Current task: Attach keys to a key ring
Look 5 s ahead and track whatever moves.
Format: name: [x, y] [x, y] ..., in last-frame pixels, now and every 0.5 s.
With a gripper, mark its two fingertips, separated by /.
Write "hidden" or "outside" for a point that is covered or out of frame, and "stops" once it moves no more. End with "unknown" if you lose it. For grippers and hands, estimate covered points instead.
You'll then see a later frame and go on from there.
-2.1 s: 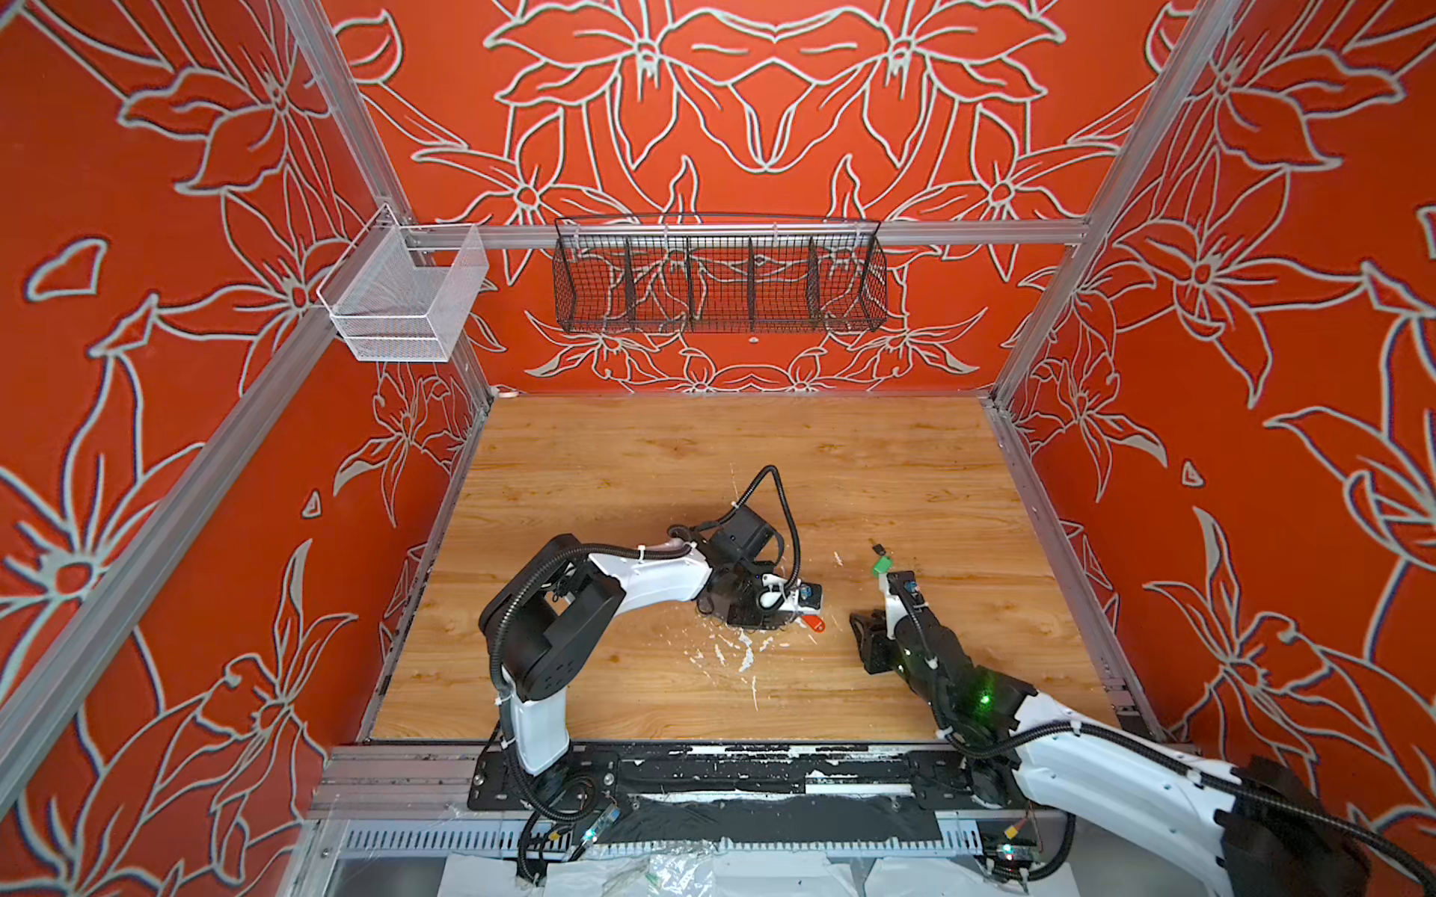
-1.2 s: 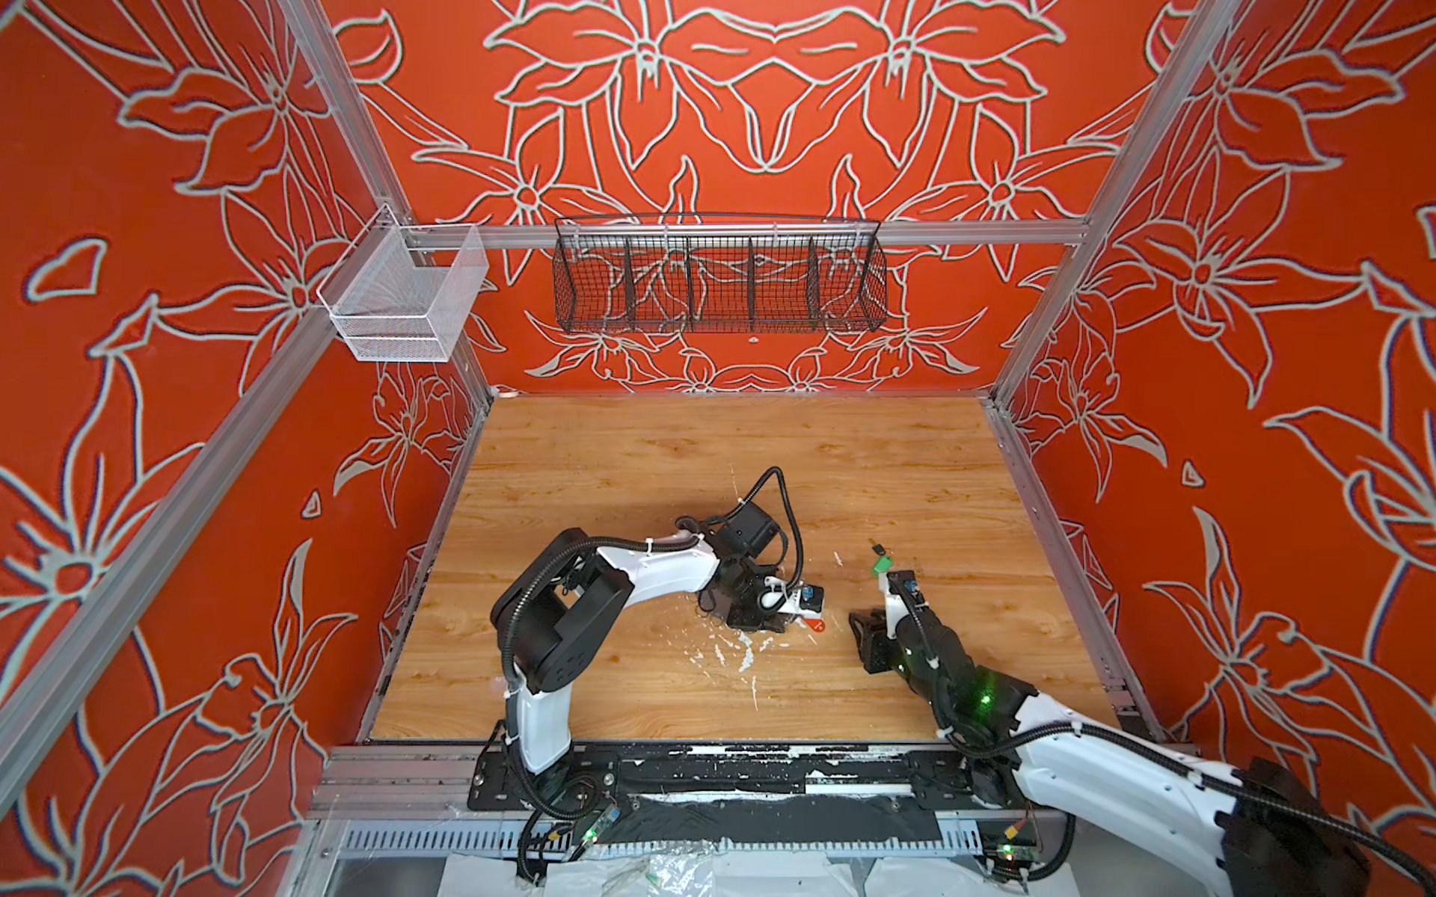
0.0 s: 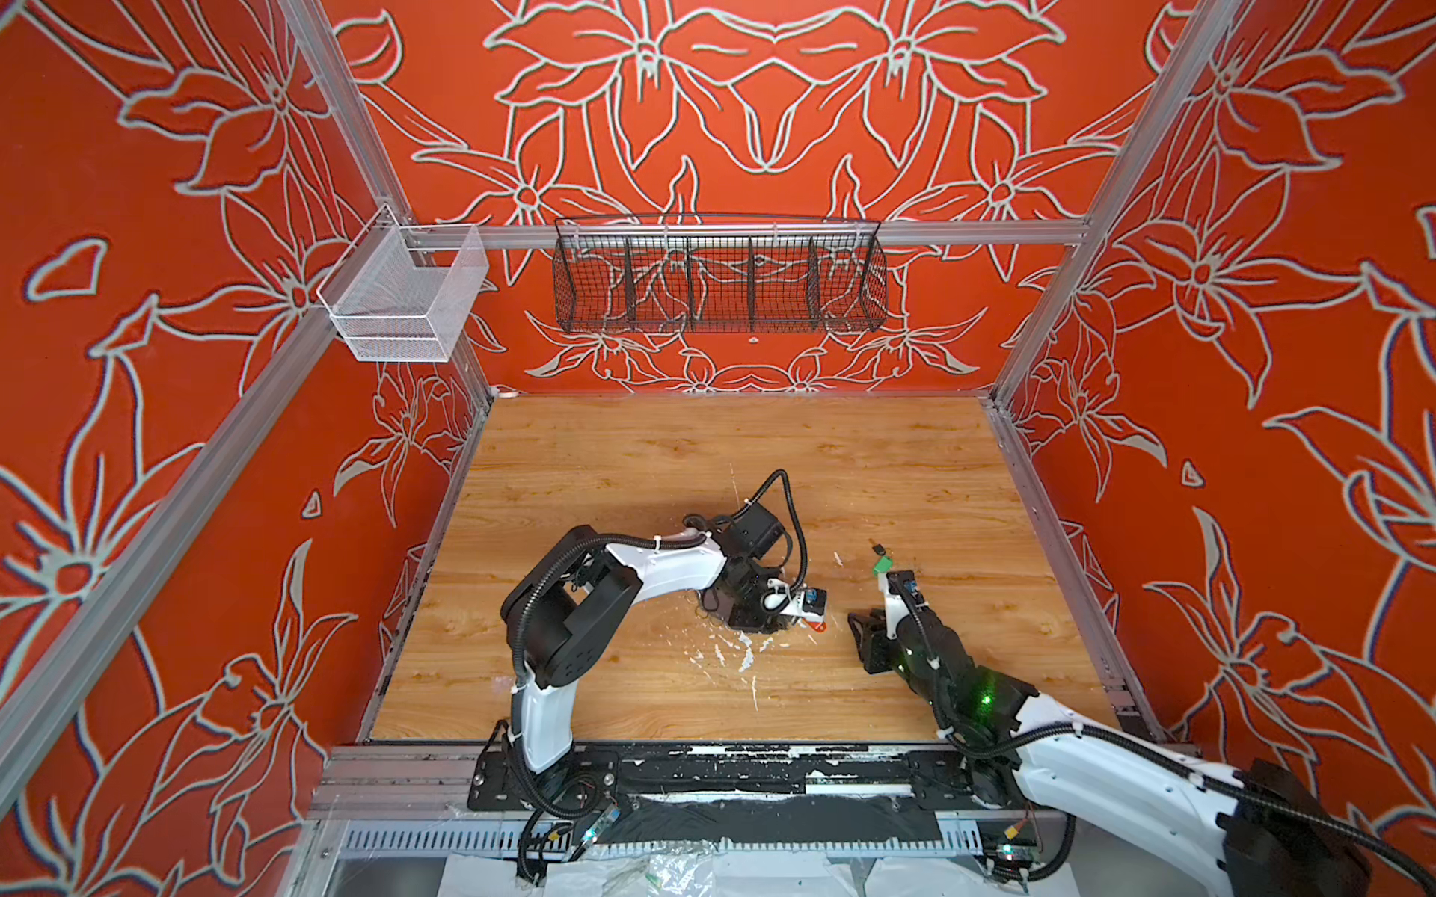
metal key ring holder with red handle: [767, 608] [760, 598] [758, 592] [760, 596] [771, 586] stops
left gripper: [797, 623]/[801, 614] [789, 610]/[792, 603] [776, 590]/[778, 583] [761, 575]/[762, 568] [773, 561]/[771, 554] [771, 553]/[769, 546] stops
right gripper: [850, 614]/[875, 610] [856, 607]/[883, 602] [869, 590]/[894, 586] [882, 567]/[906, 565] [880, 566]/[900, 557] [865, 551]/[887, 556] [853, 535]/[879, 549] [846, 543]/[876, 554] [840, 547]/[875, 555] [839, 532]/[875, 542] [845, 548]/[879, 552]

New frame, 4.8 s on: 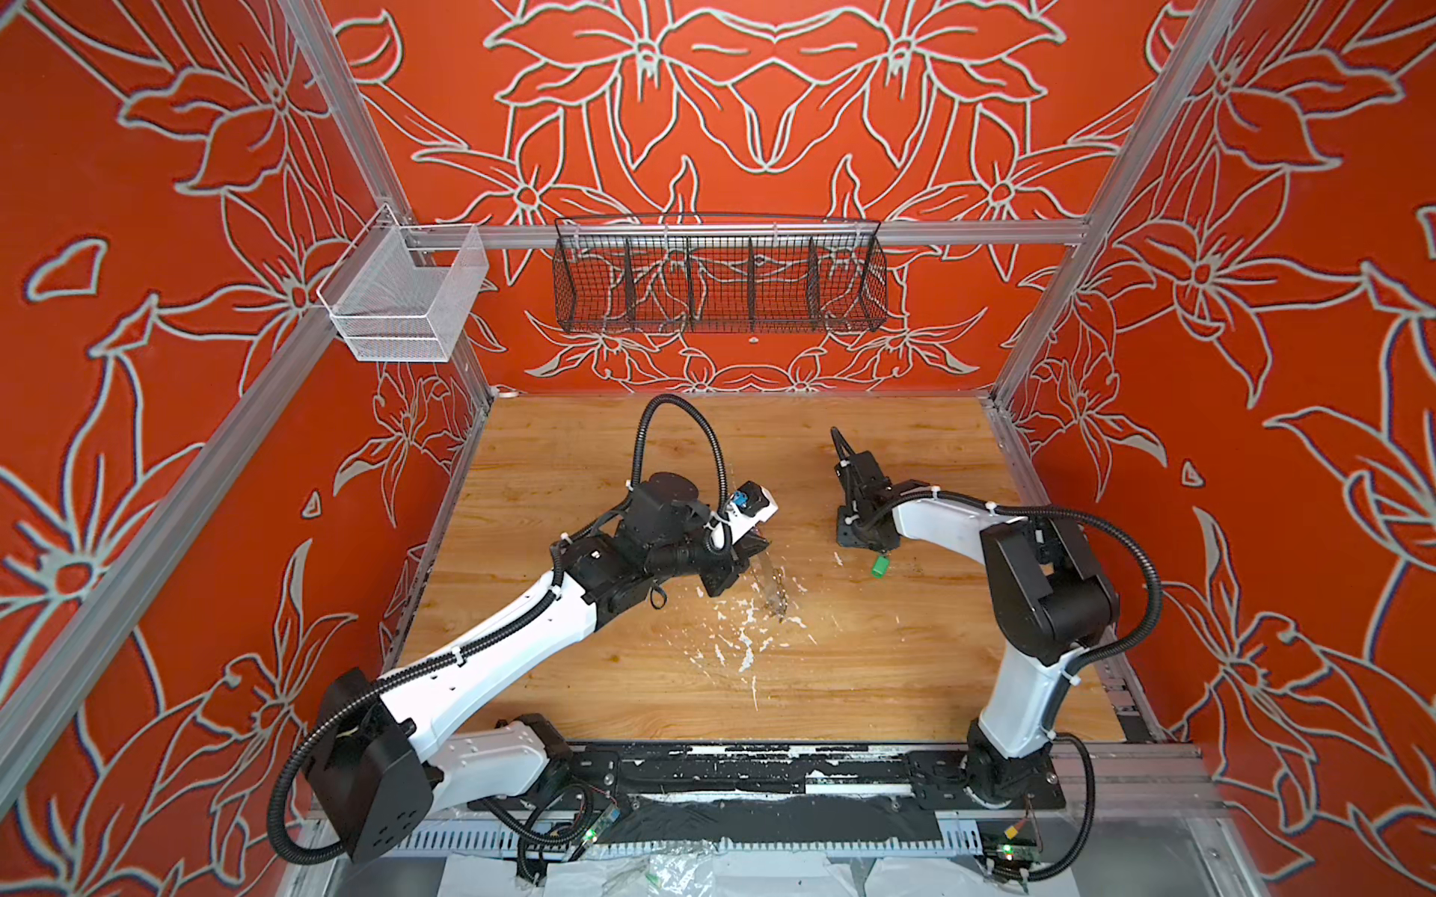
right gripper: [841, 540]/[877, 547] [852, 558]/[881, 558] [862, 576]/[885, 570] [886, 580]/[904, 571] [885, 575]/[903, 570] [878, 570]/[896, 570] [875, 567]/[892, 568] [875, 567]/[889, 566] [875, 565]/[886, 563] [866, 565]/[877, 563] [866, 569]/[874, 567]

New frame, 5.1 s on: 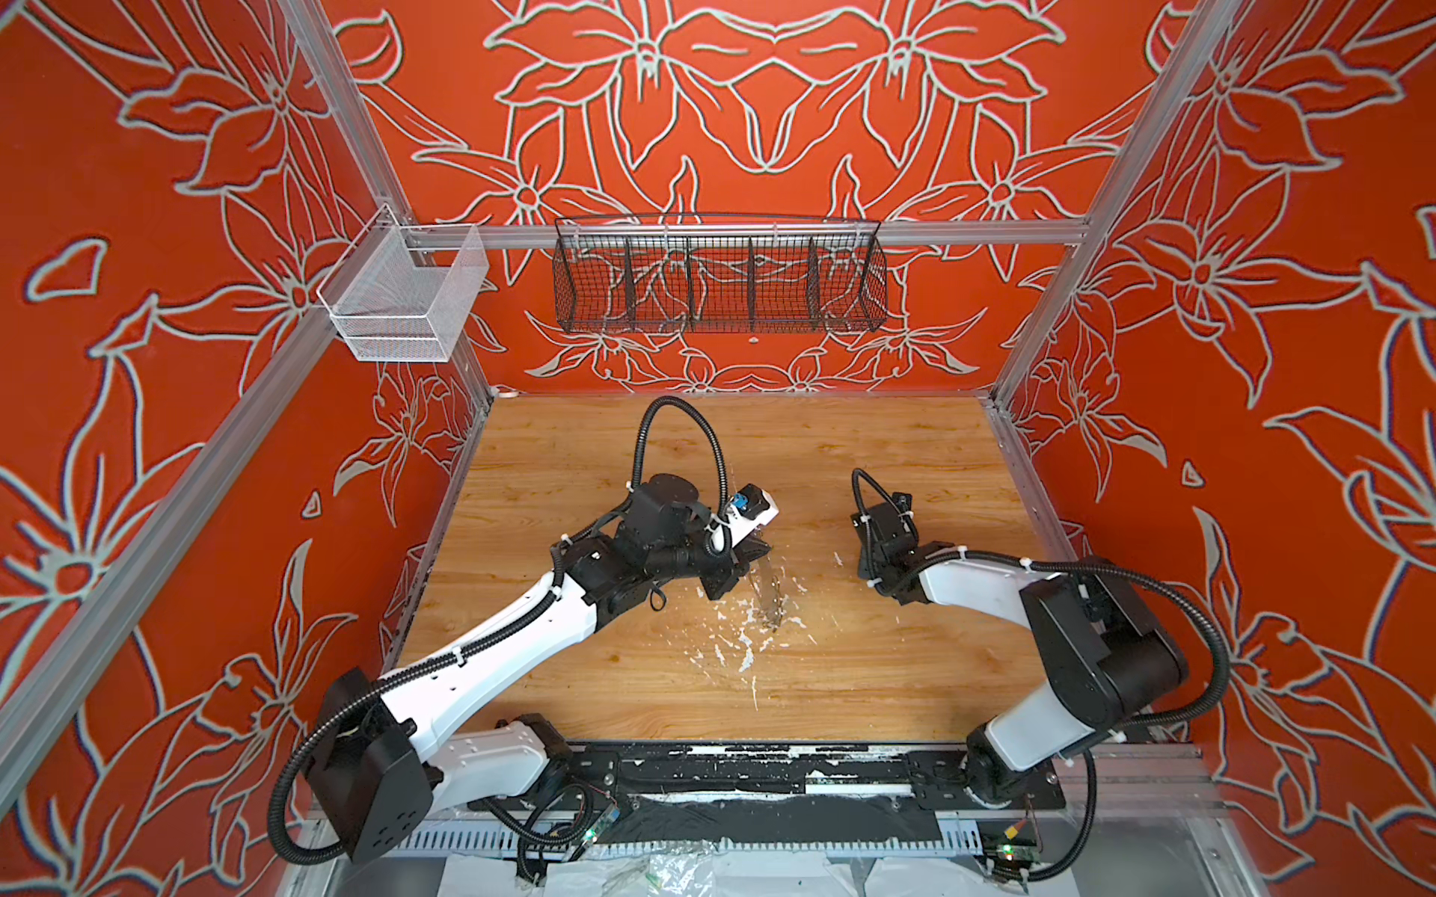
metal key ring holder with red handle: [770, 579] [770, 579] [767, 592] [777, 609] [793, 626] stops
left gripper: [767, 549]/[765, 543] [767, 549]/[765, 543] [765, 561]/[763, 554] [776, 579]/[776, 573] [790, 601]/[790, 594] stops
right gripper: [866, 570]/[873, 567] [866, 567]/[873, 565] [812, 590]/[814, 585] [808, 607]/[809, 602] stops

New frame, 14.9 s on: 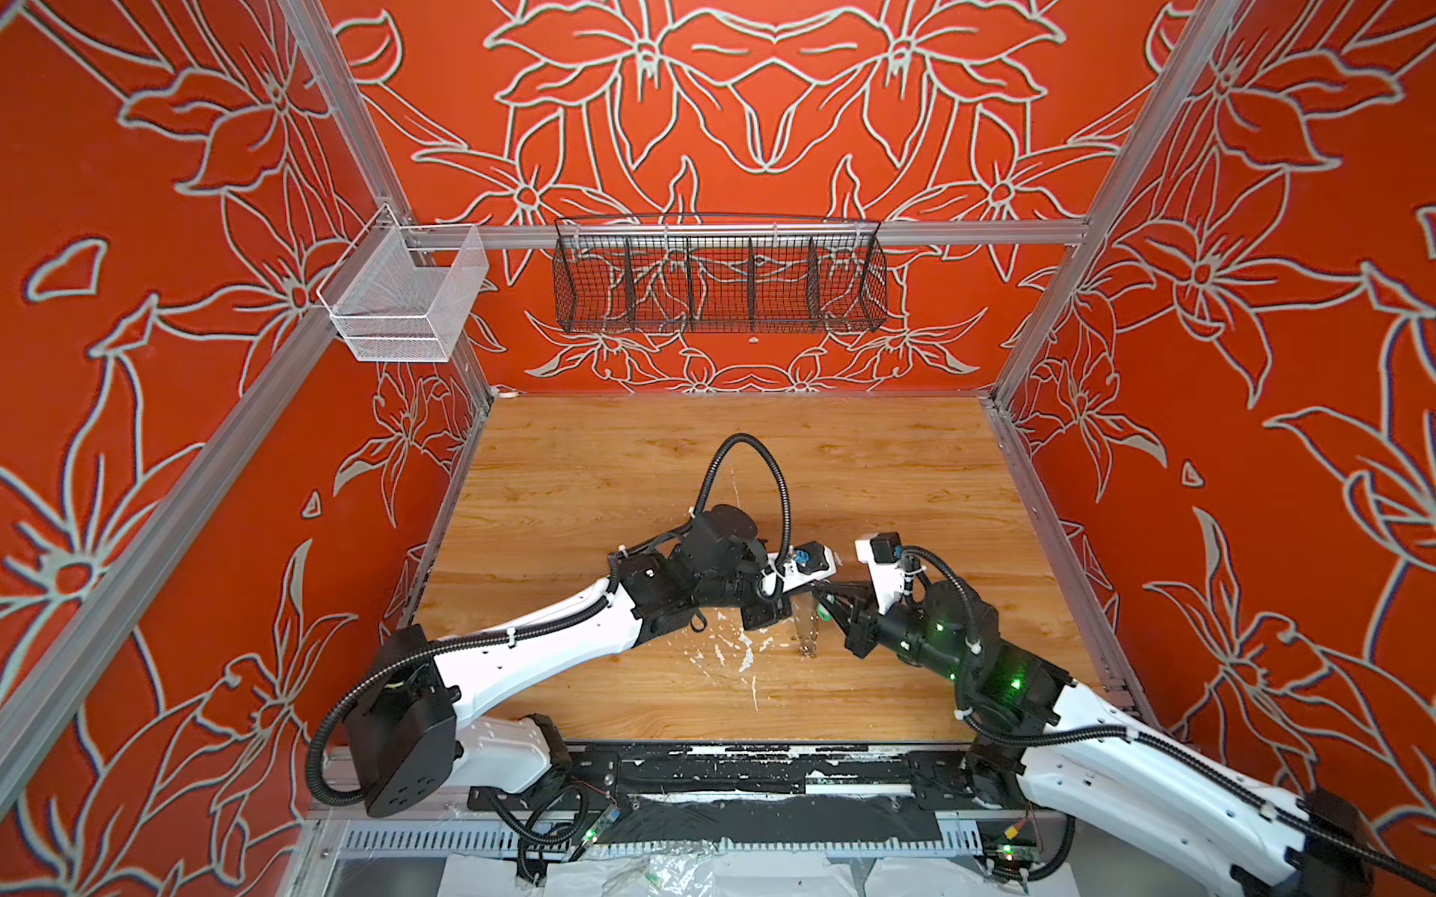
left gripper: [810, 590]/[810, 583] [787, 587]/[787, 580] [784, 585]/[784, 579] [796, 585]/[796, 579] [808, 585]/[808, 579] [799, 584]/[799, 577] [786, 583]/[786, 576] [774, 581]/[774, 574] [788, 579]/[788, 572] stops

